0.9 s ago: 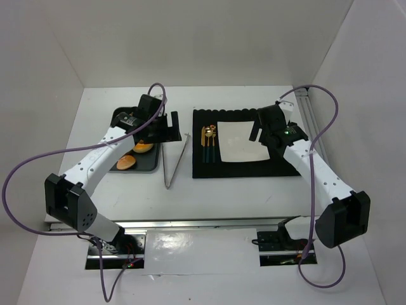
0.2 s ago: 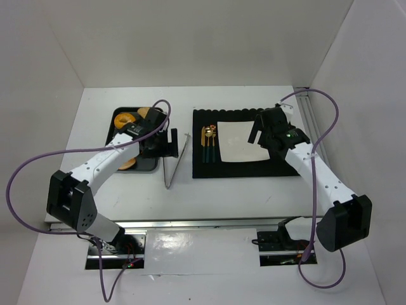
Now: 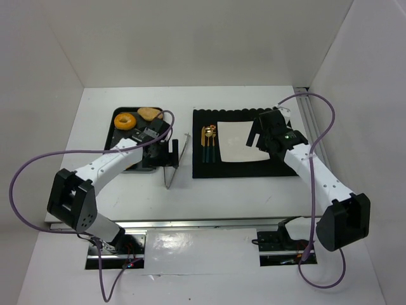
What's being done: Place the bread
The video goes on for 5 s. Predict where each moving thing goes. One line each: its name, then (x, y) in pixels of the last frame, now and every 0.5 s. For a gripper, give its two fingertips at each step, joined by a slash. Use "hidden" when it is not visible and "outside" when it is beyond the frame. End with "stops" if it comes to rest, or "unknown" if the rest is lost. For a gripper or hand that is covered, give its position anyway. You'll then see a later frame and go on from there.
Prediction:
metal tongs: (173, 159) (173, 159) (174, 157) (174, 149) (154, 127) (142, 119) (137, 118) (135, 119) (136, 121) (136, 123) (162, 130)
long bread loaf: (150, 114) (150, 114) (150, 114) (150, 114) (150, 114) (150, 114) (150, 114) (150, 114) (150, 114) (150, 114) (178, 123)
robot's left gripper: (156, 167)/(176, 166) (159, 176)/(178, 175) (165, 164)/(183, 163) (174, 156)/(177, 156) (159, 116)/(162, 116) (138, 124)/(142, 123) (134, 123)/(141, 120) (133, 127)/(139, 121) (134, 129)/(140, 121) (137, 126)/(139, 123) (129, 117)/(132, 114)
robot's right gripper: (252, 142)/(274, 149) (247, 146)/(268, 151) (246, 145)/(267, 150) (246, 145)/(267, 150) (246, 143)/(268, 149) (247, 142)/(268, 148) (247, 142)/(268, 148) (246, 142)/(268, 148) (245, 144)/(266, 150) stops

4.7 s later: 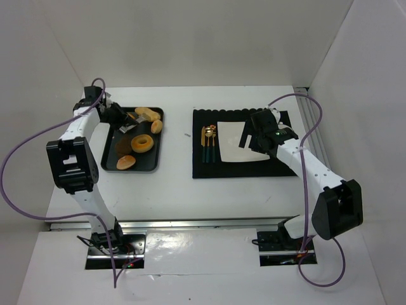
metal tongs: (134, 123) (178, 135) (222, 147) (231, 145) (217, 131) (169, 124) (150, 124) (149, 130) (175, 115) (224, 129) (225, 129)
long bread loaf: (148, 114) (196, 129) (244, 143) (254, 142) (252, 142) stops
small oval bread roll: (157, 126) (157, 126) (157, 126) (157, 126) hidden (157, 126) (157, 126) (155, 126) (190, 106) (241, 127) (242, 131)
robot's left gripper: (135, 126)/(138, 123) (146, 112)/(149, 110) (220, 151)/(224, 152) (227, 148)/(235, 148) (215, 135)/(223, 135) (170, 130)/(178, 129) (142, 128)/(154, 125) (149, 132)/(151, 131) (177, 117)/(178, 117) (224, 135)/(225, 135) (221, 135)/(229, 135)
robot's right gripper: (243, 145)/(264, 151) (242, 144)/(264, 150) (266, 129)/(288, 140) (267, 133)/(289, 144) (266, 134)/(288, 145) (254, 141)/(275, 149) (251, 141)/(273, 148) (251, 141)/(273, 148) (253, 139)/(274, 147) (256, 138)/(278, 146) (256, 138)/(278, 147)

